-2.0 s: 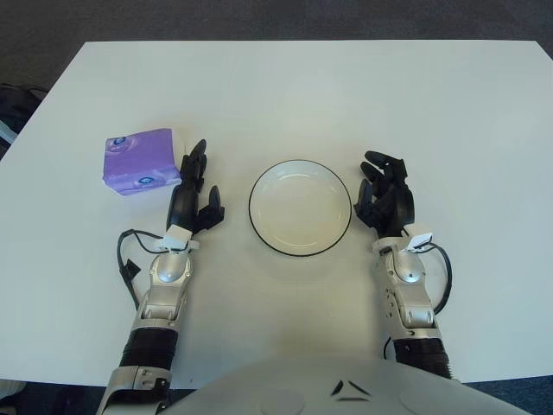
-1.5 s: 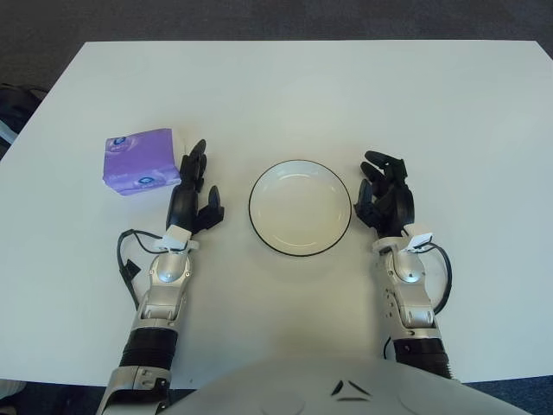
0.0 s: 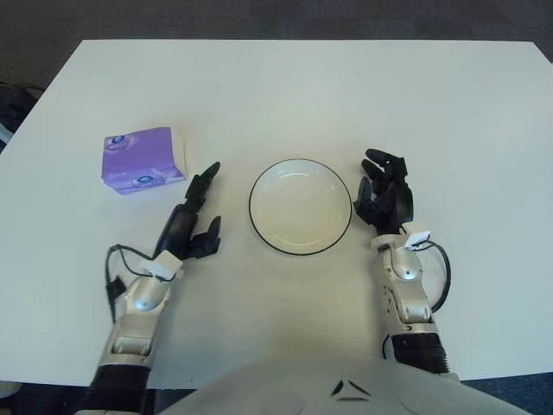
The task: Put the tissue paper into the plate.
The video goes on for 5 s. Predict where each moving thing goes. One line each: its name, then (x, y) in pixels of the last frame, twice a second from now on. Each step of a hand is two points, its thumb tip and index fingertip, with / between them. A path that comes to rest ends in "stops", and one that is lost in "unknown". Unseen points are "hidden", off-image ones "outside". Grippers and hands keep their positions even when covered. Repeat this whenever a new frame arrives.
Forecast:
left robot hand: (219, 217)/(219, 163) (212, 216)/(211, 148) (198, 209)/(195, 125) (180, 192)/(182, 105) (164, 173)/(174, 90) (154, 158)/(168, 82) (154, 151)/(164, 85) (155, 156)/(163, 96) (156, 161)/(163, 106) (160, 155)/(163, 107) (159, 156)/(165, 114)
right robot hand: (365, 178)/(366, 151) (360, 171)/(362, 145) (358, 166)/(360, 141) (357, 162)/(359, 137) (355, 159)/(358, 134) stops

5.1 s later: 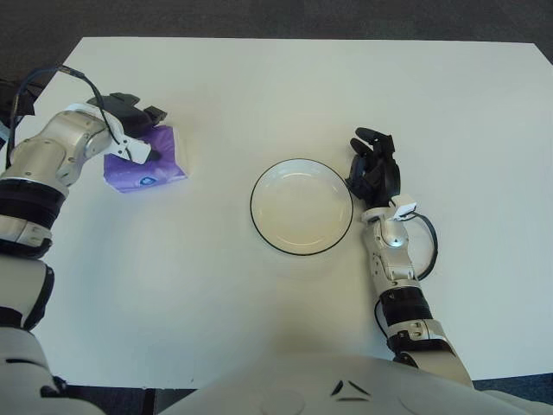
purple tissue pack: (144, 158) (144, 164) (144, 169) (145, 172) (147, 174) (148, 175) (148, 176) (142, 172) (133, 166) (132, 161) (129, 156)
left robot hand: (159, 156)/(165, 116) (162, 167)/(168, 130) (158, 175)/(171, 136) (149, 180)/(173, 138) (152, 186)/(180, 144) (156, 193)/(184, 150) (156, 197)/(185, 153) (154, 196)/(179, 151) (149, 190)/(167, 145) (148, 185)/(163, 141) (148, 180)/(159, 136)
right robot hand: (357, 155)/(356, 131) (357, 155)/(356, 131) (357, 155)/(356, 131) (357, 155)/(356, 131) (357, 155)/(356, 131) (357, 155)/(356, 131) (358, 155)/(357, 131) (360, 157)/(359, 133) (363, 159)/(361, 136) (365, 160)/(363, 138) (368, 161)/(364, 140)

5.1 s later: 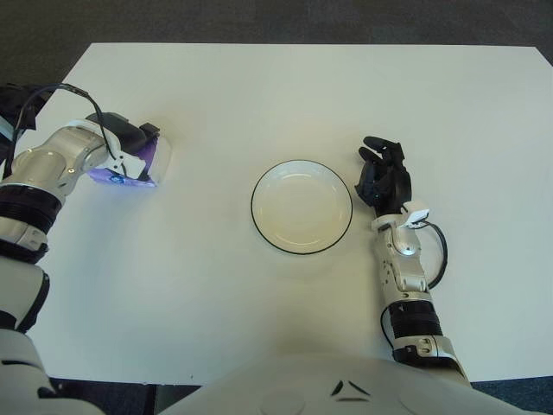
purple tissue pack: (129, 156) (140, 149) (152, 143) (184, 134) (217, 125) (241, 120) (257, 116) (278, 122) (292, 147) (297, 162) (298, 166)
left robot hand: (149, 179)/(158, 135) (159, 170)/(166, 127) (171, 162)/(176, 120) (199, 156)/(208, 111) (226, 150)/(240, 101) (246, 147)/(264, 95) (254, 145)/(279, 91) (266, 150)/(302, 96) (277, 172)/(322, 126) (283, 185)/(329, 145) (284, 189)/(330, 150)

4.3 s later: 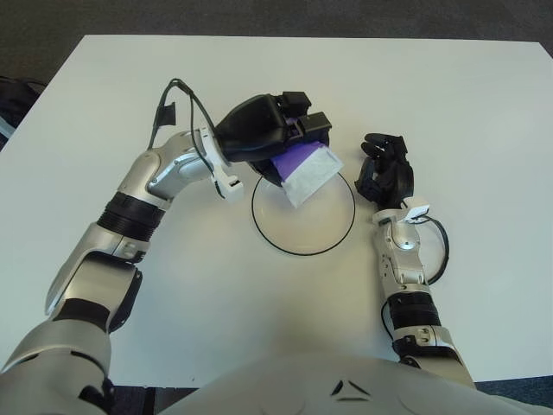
purple tissue pack: (296, 161) (297, 165) (299, 169) (298, 175) (296, 184) (293, 192) (287, 195) (281, 196) stops
white plate with dark rim: (303, 207) (303, 207) (303, 207) (303, 208) (302, 208) (302, 209) (292, 207) (281, 203) stops
left robot hand: (283, 184)/(328, 143) (283, 187)/(330, 148) (284, 191)/(331, 153) (283, 197)/(331, 160) (281, 206)/(328, 166) (279, 214)/(326, 173) (273, 219)/(327, 177) (266, 222)/(329, 180) (263, 222)/(328, 180) (263, 214)/(325, 169) (266, 189)/(316, 134)

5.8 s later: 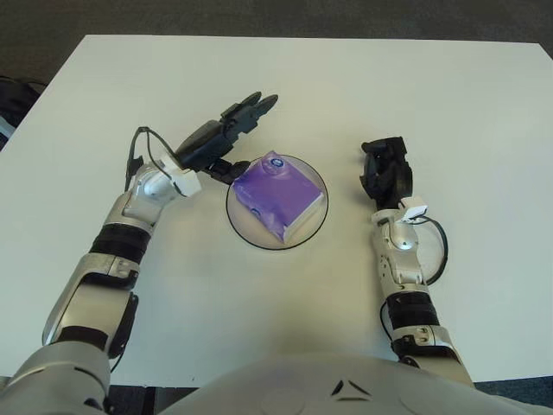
left robot hand: (249, 163)/(276, 97) (236, 144)/(261, 77) (220, 129)/(240, 70) (212, 129)/(225, 76) (208, 131)/(214, 83) (203, 132)/(204, 89) (199, 136)/(199, 96) (199, 142)/(195, 104) (204, 152)/(196, 112) (210, 163)/(204, 122) (214, 173)/(210, 131)

